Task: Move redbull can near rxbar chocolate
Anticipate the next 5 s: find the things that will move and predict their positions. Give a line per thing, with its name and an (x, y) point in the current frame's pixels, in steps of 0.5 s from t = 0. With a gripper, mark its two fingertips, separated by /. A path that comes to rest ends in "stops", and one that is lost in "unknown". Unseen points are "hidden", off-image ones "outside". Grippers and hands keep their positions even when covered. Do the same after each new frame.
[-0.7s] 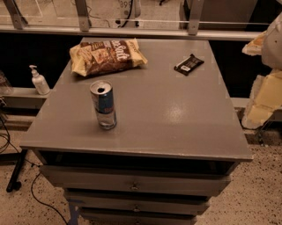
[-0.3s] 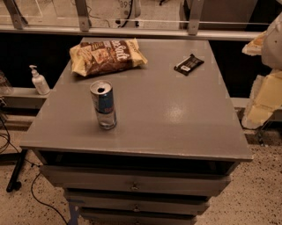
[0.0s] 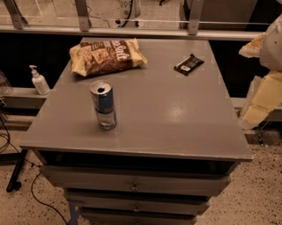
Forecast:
blue and silver Red Bull can: (104, 105) (104, 105) (104, 105) (104, 105) (104, 105) (104, 105) (115, 99) (133, 89) (150, 80) (169, 71) (185, 66)
robot gripper with yellow fingers: (243, 125)/(240, 52) (204, 127)/(209, 66) (170, 129)/(179, 74) (139, 131)/(151, 79) (116, 134)/(130, 83) (101, 122)/(109, 92) (109, 111)/(114, 88) (128, 100)/(132, 79) (146, 90)/(150, 70) (166, 81)/(170, 61) (180, 76)/(186, 56)

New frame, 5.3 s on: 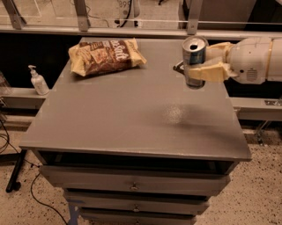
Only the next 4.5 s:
blue and silver Red Bull can: (195, 62) (223, 52) (232, 50) (227, 53) (221, 52) (218, 54) (214, 54) stops
robot gripper with yellow fingers: (190, 73)/(196, 53) (218, 62)/(225, 44) (225, 57)/(232, 44) (220, 58)/(227, 46) (214, 56)/(221, 47) (211, 56)/(218, 48) (207, 56)/(214, 48) (203, 59)/(216, 48) (200, 66)/(230, 47) (218, 74)/(250, 46)

